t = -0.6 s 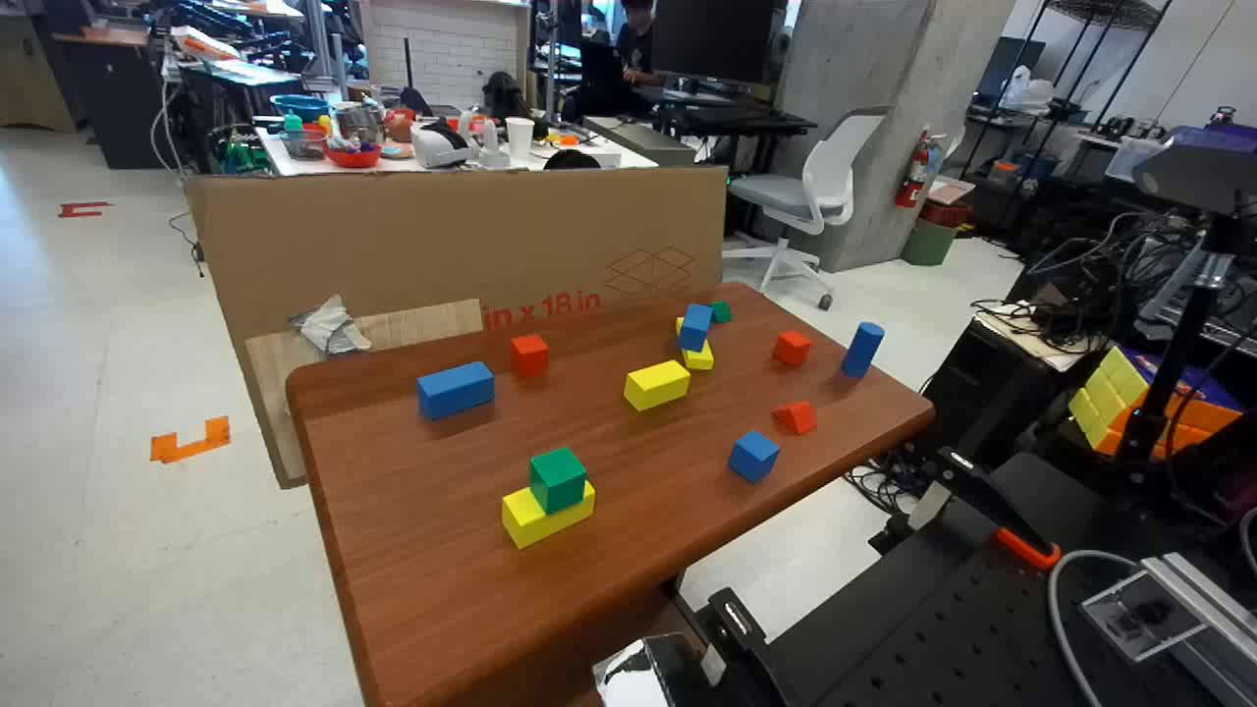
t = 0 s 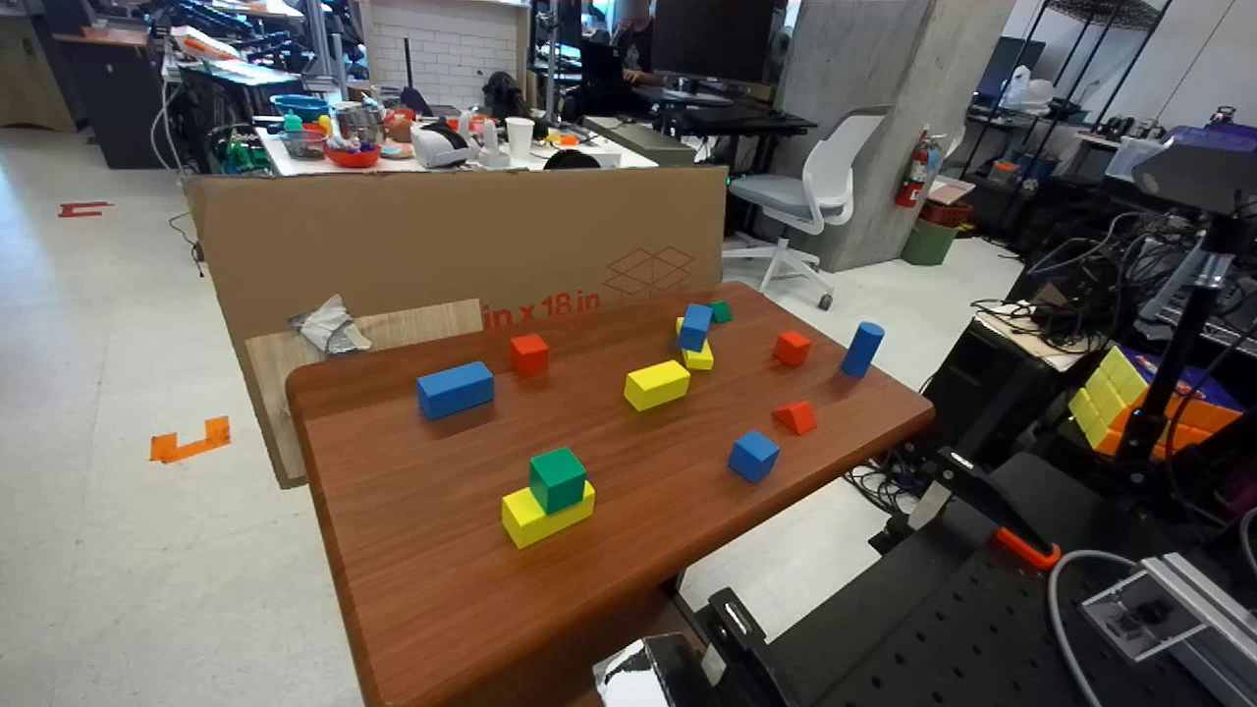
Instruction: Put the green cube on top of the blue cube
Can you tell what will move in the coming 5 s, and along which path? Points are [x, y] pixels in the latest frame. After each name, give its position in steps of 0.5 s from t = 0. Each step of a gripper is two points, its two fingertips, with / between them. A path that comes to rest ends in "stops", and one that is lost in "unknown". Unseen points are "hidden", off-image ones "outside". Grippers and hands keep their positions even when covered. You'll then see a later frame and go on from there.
green cube: [558, 479] [558, 479] [558, 479] [558, 479] [558, 479] [558, 479] [556, 480] [552, 481] [526, 481] [539, 477] [594, 436]
long yellow block: [548, 511] [548, 511] [548, 511] [548, 511] [548, 511] [548, 511] [545, 511] [539, 511] [507, 517] stops
gripper: outside [993, 82]/[926, 102] [868, 305]/[791, 377] [779, 365]/[692, 428] [715, 402]/[618, 445] [664, 428]/[562, 466] [635, 447]/[535, 491] [589, 489]/[522, 523] [552, 491]/[511, 512] [560, 487]/[520, 508] [611, 453]/[572, 476]

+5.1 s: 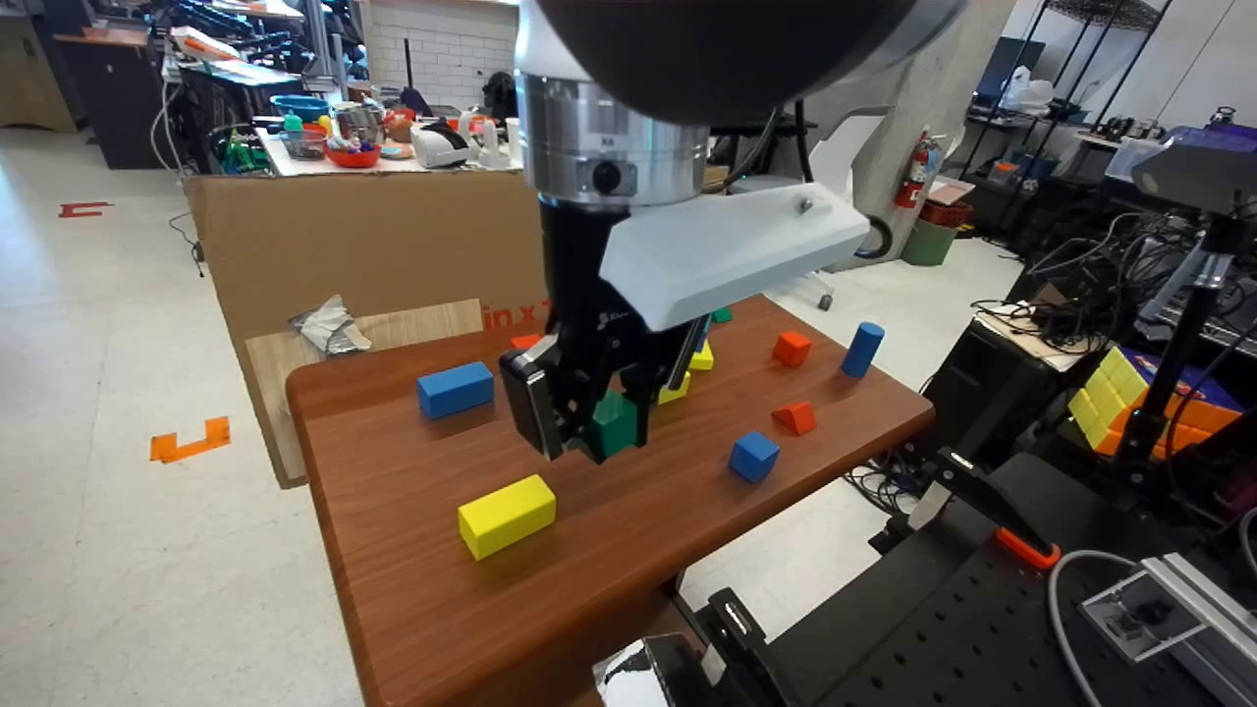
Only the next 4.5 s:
green cube: [609, 424] [682, 423] [755, 421] [814, 419] [821, 410] [825, 403] [802, 414] [785, 422] [774, 426] [764, 431]
gripper: [631, 439]/[593, 461] [740, 416]/[706, 433] [813, 422]/[781, 437] [829, 437]/[800, 455] [844, 419]/[818, 437] [833, 415]/[806, 432] [819, 434]/[792, 449] [789, 433]/[761, 447] [776, 440]/[748, 454] [777, 431]/[729, 455]

